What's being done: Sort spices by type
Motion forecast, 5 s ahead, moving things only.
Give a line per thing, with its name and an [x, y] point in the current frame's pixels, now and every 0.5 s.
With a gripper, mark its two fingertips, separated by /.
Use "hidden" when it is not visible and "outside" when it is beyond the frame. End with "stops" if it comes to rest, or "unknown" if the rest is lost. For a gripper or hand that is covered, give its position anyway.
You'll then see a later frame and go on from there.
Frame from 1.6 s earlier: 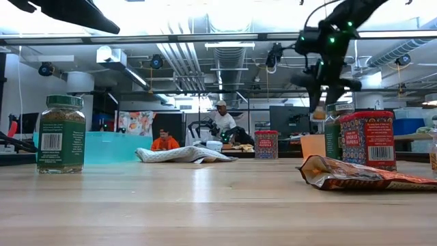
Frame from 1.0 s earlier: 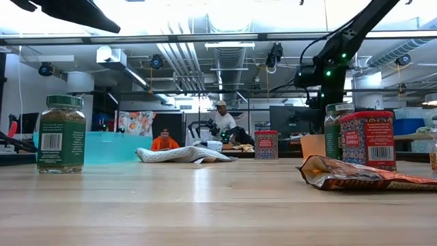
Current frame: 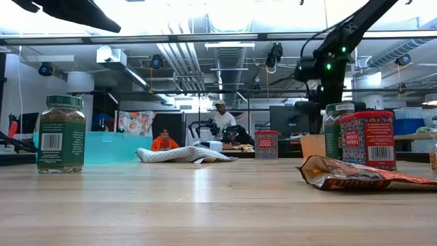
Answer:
green-labelled herb jar: [62, 135] [62, 135] [62, 135] [62, 135] [62, 135] [68, 127] [75, 117] [83, 107] [102, 71] [113, 58] [122, 76]
robot's left gripper: [119, 30]/[118, 29] [101, 3]/outside [25, 42]/[15, 36] [57, 54]/[36, 44] [68, 75]/[40, 70] [78, 100]/[55, 98] [81, 111]/[60, 111] [91, 92]/[76, 89] [115, 44]/[102, 37] [119, 42]/[109, 38] [125, 61]/[127, 61]
robot's right gripper: [316, 133]/[332, 132] [290, 80]/[301, 84] [276, 46]/[284, 53] [276, 41]/[284, 50] [279, 32]/[285, 43] [279, 32]/[285, 42] [279, 33]/[285, 43] [282, 40]/[288, 49] [287, 23]/[290, 32] [292, 28]/[292, 32] [286, 23]/[287, 26]

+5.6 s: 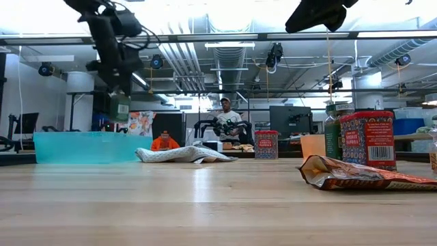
green-labelled herb jar: [120, 105] [129, 119] [128, 132] [129, 138] stops
robot's left gripper: [120, 96]/[128, 96] [127, 111]/[136, 111] [124, 120]/[134, 120] [125, 124]/[136, 124] [125, 125]/[138, 125] [123, 112]/[134, 114] [128, 79]/[137, 80] [135, 44]/[135, 35] stops
robot's right gripper: [287, 27]/[287, 30] [288, 30]/[288, 33] [289, 32]/[289, 35] [289, 33]/[289, 35] [289, 32]/[289, 36] [289, 31]/[289, 36] [282, 30]/[284, 35] [264, 43]/[271, 52] [294, 35]/[307, 51] [349, 59]/[376, 68] [344, 85]/[381, 89]

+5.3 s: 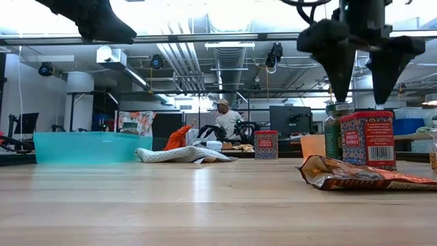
robot's right gripper: [342, 104]/[379, 107] [343, 139]/[380, 142] [354, 138]/[376, 140] [384, 43]/[405, 52] outside outside outside outside outside outside outside

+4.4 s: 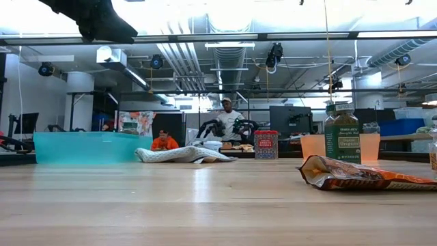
orange snack bag: [367, 175] [367, 175] [367, 175] [367, 175] [367, 175] [368, 175] [368, 175] [369, 175] [386, 164] [368, 147] [331, 122]
robot's left gripper: [133, 42]/[136, 36] [133, 42]/[136, 35] [139, 44]/[137, 32] [146, 30]/[142, 9] [176, 23]/outside [215, 35]/[219, 6] [269, 95]/[288, 84] [310, 143]/[341, 140] [318, 171]/[356, 178] [321, 169]/[327, 171] [295, 110]/[296, 111]

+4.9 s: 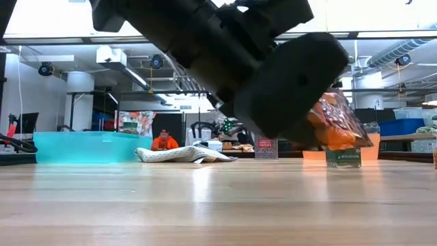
orange snack bag: [331, 122] hidden hidden hidden hidden hidden hidden [309, 1] hidden hidden hidden
robot's left gripper: [300, 127]/[301, 127] outside outside outside outside outside outside outside outside outside outside

